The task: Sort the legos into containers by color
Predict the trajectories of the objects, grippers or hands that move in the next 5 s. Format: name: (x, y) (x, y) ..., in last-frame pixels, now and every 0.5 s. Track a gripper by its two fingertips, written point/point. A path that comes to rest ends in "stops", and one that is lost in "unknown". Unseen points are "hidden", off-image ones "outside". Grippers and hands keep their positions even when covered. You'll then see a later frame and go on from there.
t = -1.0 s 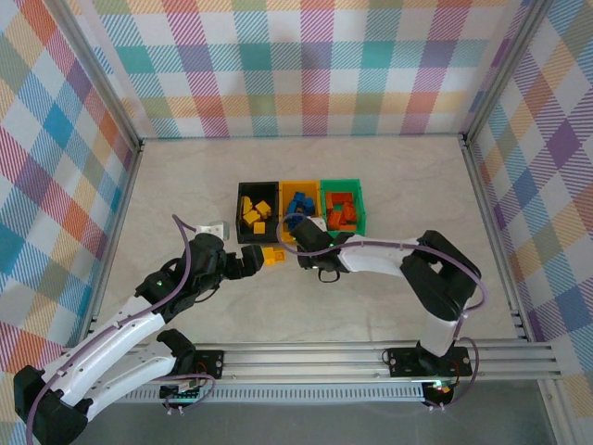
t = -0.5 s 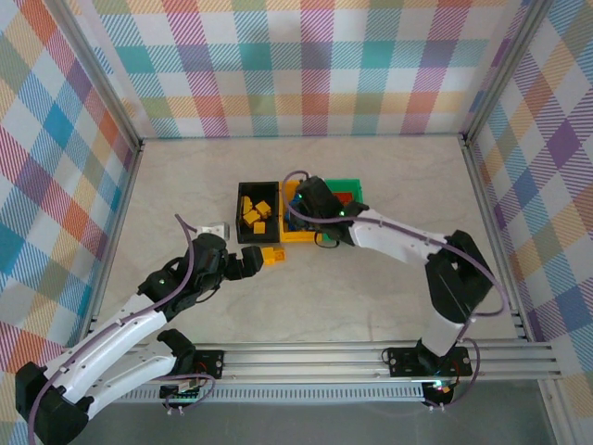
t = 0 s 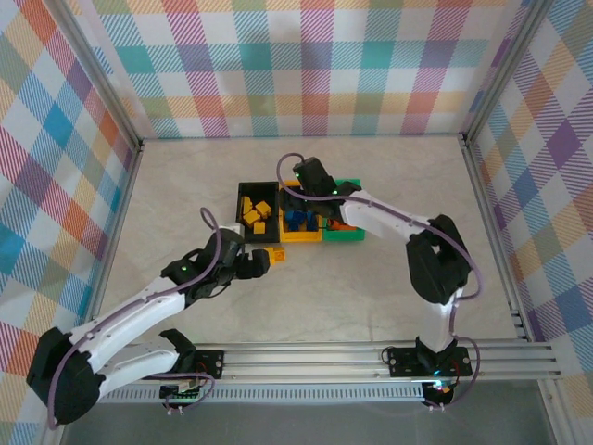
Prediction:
yellow lego brick: (269, 256) hidden hidden hidden hidden hidden hidden (268, 215) stops
yellow lego brick: (279, 254) hidden (279, 254) (279, 254) (279, 254) hidden hidden hidden hidden hidden (251, 225)
robot's left gripper: (234, 259)/(264, 258) (257, 254)/(276, 255) (245, 259)/(260, 260) (243, 261)/(261, 262) (244, 251)/(254, 251) (257, 207)/(267, 205) (241, 199)/(273, 191) (211, 235)/(243, 224) (200, 239)/(231, 225) (192, 234)/(224, 220) (187, 235)/(220, 222)
robot's right gripper: (286, 199)/(309, 197) (300, 213)/(325, 211) (303, 213)/(329, 211) (304, 216)/(330, 214) (308, 218)/(334, 217) (312, 232)/(337, 231) (289, 257)/(313, 253) (268, 259)/(291, 255) (277, 256)/(288, 254) (273, 244)/(284, 241) (243, 208)/(259, 204)

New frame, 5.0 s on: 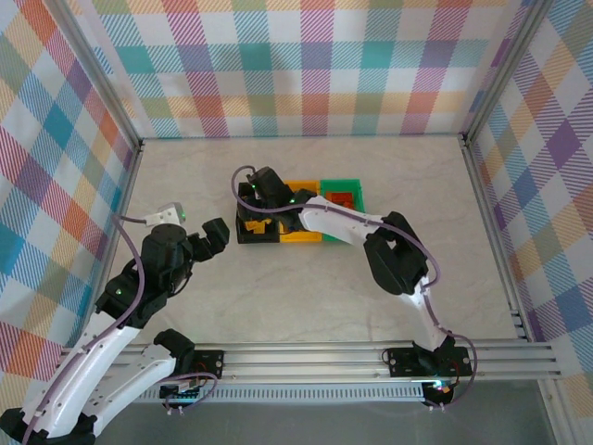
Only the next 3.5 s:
robot's left gripper: (187, 235)/(220, 222) (189, 228)/(223, 218) (177, 209)/(212, 200) (185, 220)/(217, 217) (180, 228)/(212, 223) stops
robot's right gripper: (243, 208)/(260, 204) (261, 199)/(292, 191) (316, 219)/(349, 216) (342, 221)/(376, 219) (370, 205)/(405, 207) (403, 219)/(437, 223) (397, 210)/(429, 213) (395, 211)/(426, 213)

